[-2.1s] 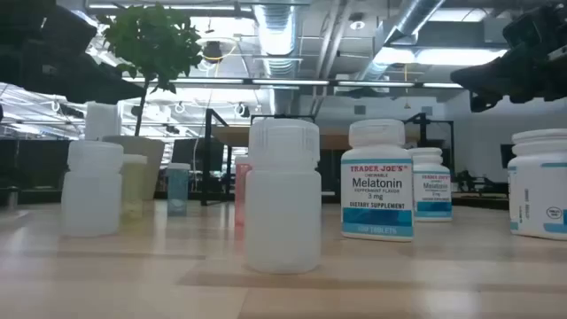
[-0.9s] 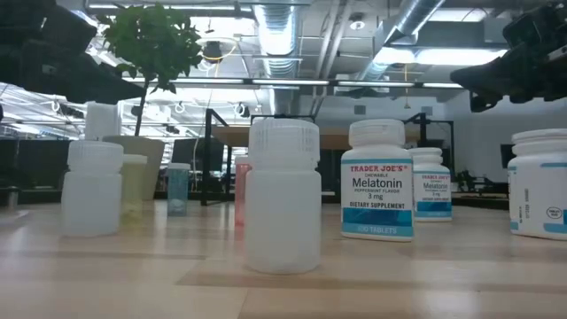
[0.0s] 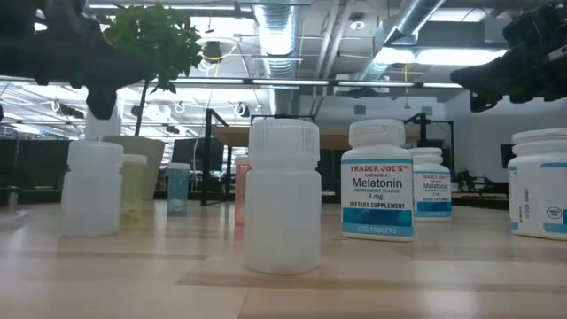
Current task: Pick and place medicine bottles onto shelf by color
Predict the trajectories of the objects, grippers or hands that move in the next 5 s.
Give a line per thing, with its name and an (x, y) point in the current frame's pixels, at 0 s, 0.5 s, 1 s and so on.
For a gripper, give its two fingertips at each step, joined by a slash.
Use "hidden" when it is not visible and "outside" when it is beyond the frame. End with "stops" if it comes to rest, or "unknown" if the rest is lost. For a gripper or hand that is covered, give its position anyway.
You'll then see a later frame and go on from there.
robot's left gripper: (153, 76)/(153, 72) (153, 91)/(154, 87) (153, 91)/(154, 86) (154, 47)/(153, 42) (189, 6)/(188, 1) (223, 1)/outside (232, 14)/(232, 9) (233, 15)/(232, 11) (231, 17)/(231, 13) (232, 23)/(232, 20) (231, 25)/(231, 21)
robot's right gripper: (450, 82)/(450, 83) (450, 65)/(449, 66) (443, 58)/(442, 60) outside outside outside outside/(467, 9) (457, 48)/(437, 72) (448, 92)/(430, 105) (434, 121)/(419, 131) (432, 163)/(416, 165)

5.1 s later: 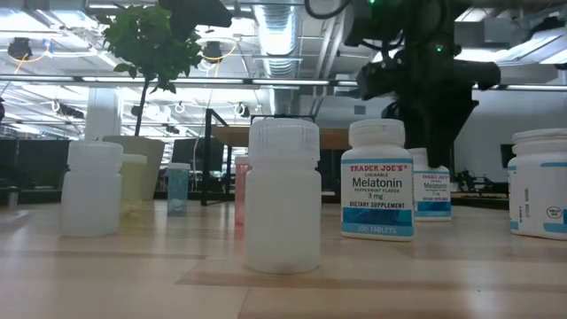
white melatonin bottle with blue label: (430, 184) (429, 162) (393, 79) (365, 54) (373, 106) (369, 113) (363, 115) (362, 108) (363, 114) stops
robot's left gripper: (231, 25)/(231, 21) (230, 25)/(231, 22) (230, 26)/(231, 23) (230, 26)/(231, 23) (230, 27)/(231, 23) (229, 30)/(230, 27) (228, 32)/(229, 29) (228, 32)/(228, 29) (226, 35)/(226, 32) stops
robot's right gripper: (433, 169)/(416, 170) (433, 172)/(423, 173) (380, 39)/(375, 47) (360, 60)/(360, 61) (371, 104)/(370, 106) (370, 117)/(369, 119) (363, 105)/(361, 107) (363, 101)/(362, 103) (363, 102)/(362, 105) (356, 59)/(359, 65) outside

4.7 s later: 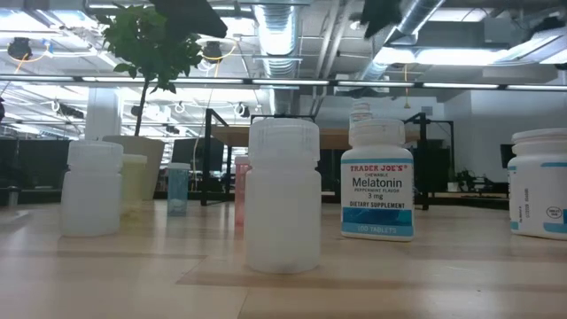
white melatonin bottle with blue label: (545, 184) (545, 184) (545, 184) (545, 184) (545, 184) (545, 184) (545, 184) (545, 184) (544, 184) (526, 159) (460, 104)
robot's right gripper: (362, 24)/(367, 36) outside outside outside outside/(514, 75) outside/(524, 128) (554, 107)/(494, 122) outside/(510, 131) outside/(512, 160) outside/(522, 168) (453, 78)/(439, 85)

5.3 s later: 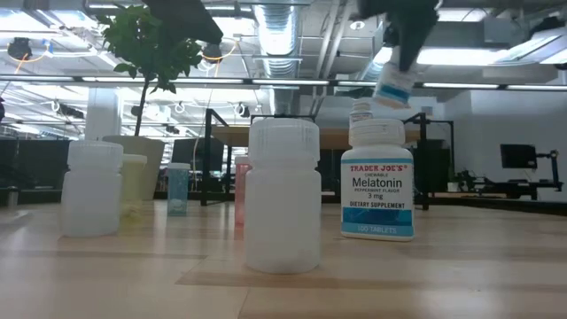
white melatonin bottle with blue label: (397, 79) (378, 98) (376, 111) (375, 112) (372, 112) (371, 113) stops
robot's right gripper: (405, 72)/(401, 77) (383, 95)/(382, 97) (383, 107)/(381, 108) (379, 106)/(378, 108) (375, 106)/(374, 108) (375, 106)/(373, 107) (370, 106)/(368, 107) (370, 104)/(368, 99) (364, 64)/(366, 62) outside/(383, 4) outside

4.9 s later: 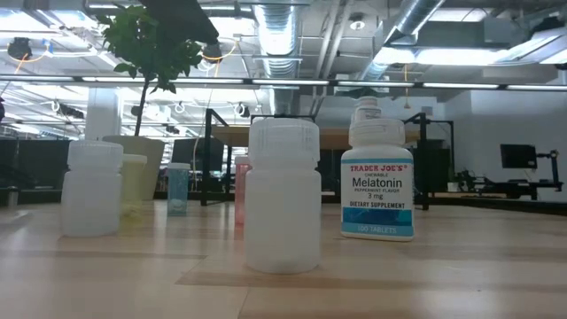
white melatonin bottle with blue label: (377, 181) (377, 181) (377, 181) (377, 181) (377, 181) (377, 181) (377, 181) (377, 181) (377, 181) (386, 176) (401, 87)
robot's right gripper: outside outside/(392, 4) (379, 40)/(389, 67) (374, 60)/(382, 82) (386, 80)/(393, 89) (388, 94)/(393, 98) (387, 80)/(386, 104) (374, 114)/(379, 132) (363, 162)/(370, 167) (367, 161)/(375, 169) (390, 49)/(390, 60)

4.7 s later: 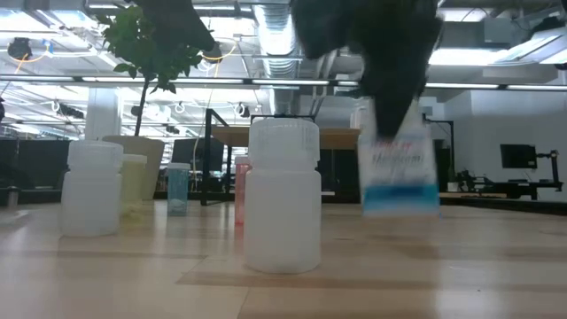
white melatonin bottle with blue label: (397, 156) (404, 41) (394, 82) (388, 100) (382, 108) stops
robot's left gripper: (212, 49)/(213, 45) (213, 48)/(213, 44) (213, 48)/(214, 44) (213, 48)/(214, 44) (213, 48)/(214, 44) (213, 48)/(214, 44) (214, 44)/(214, 40) (208, 82)/(202, 64) (186, 114)/(174, 102) (184, 159)/(175, 157) (185, 178)/(175, 181)
robot's right gripper: (390, 136)/(390, 146) (401, 37)/(402, 45) (392, 74)/(392, 76) (386, 98)/(384, 100) (380, 98)/(379, 101) (371, 68)/(373, 72) outside outside outside/(460, 21) (441, 10)/(449, 31) (443, 9)/(449, 30)

